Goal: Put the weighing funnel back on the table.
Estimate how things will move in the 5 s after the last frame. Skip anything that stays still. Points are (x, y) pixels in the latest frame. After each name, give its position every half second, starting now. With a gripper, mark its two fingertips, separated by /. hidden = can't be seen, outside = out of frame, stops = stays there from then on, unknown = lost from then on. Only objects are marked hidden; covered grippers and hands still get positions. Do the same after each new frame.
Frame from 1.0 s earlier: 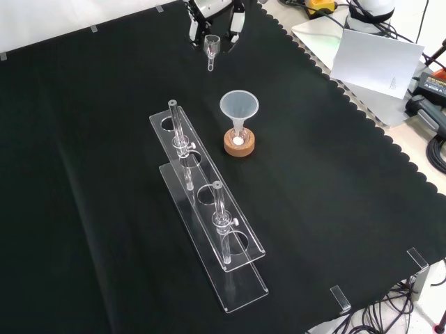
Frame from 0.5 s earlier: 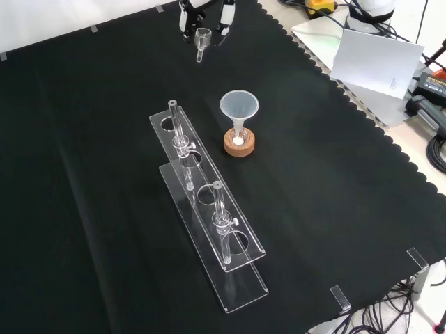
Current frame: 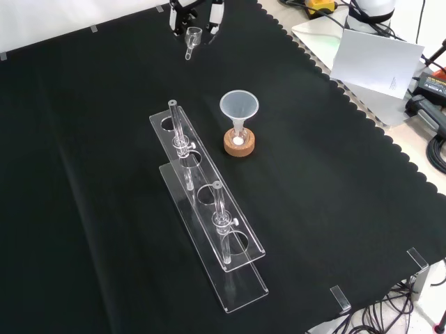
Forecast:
glass weighing funnel: (192, 40) (180, 48) (166, 70) (158, 94) (160, 100) (160, 106) (160, 111) (158, 118) (158, 120) (157, 120) (154, 124)
robot gripper: (177, 40)/(208, 44) (164, 47)/(196, 52) (152, 69)/(182, 72) (144, 93)/(174, 96) (145, 99)/(175, 102) (145, 105)/(175, 107) (145, 110)/(175, 112) (144, 118)/(174, 120) (144, 120)/(174, 122) (140, 119)/(175, 123) (129, 121)/(175, 127)

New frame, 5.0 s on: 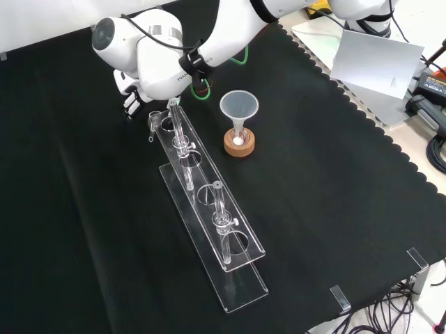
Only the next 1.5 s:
robot gripper: (129, 121)/(175, 127) (128, 115)/(172, 122) (127, 92)/(171, 100) (144, 72)/(188, 83)

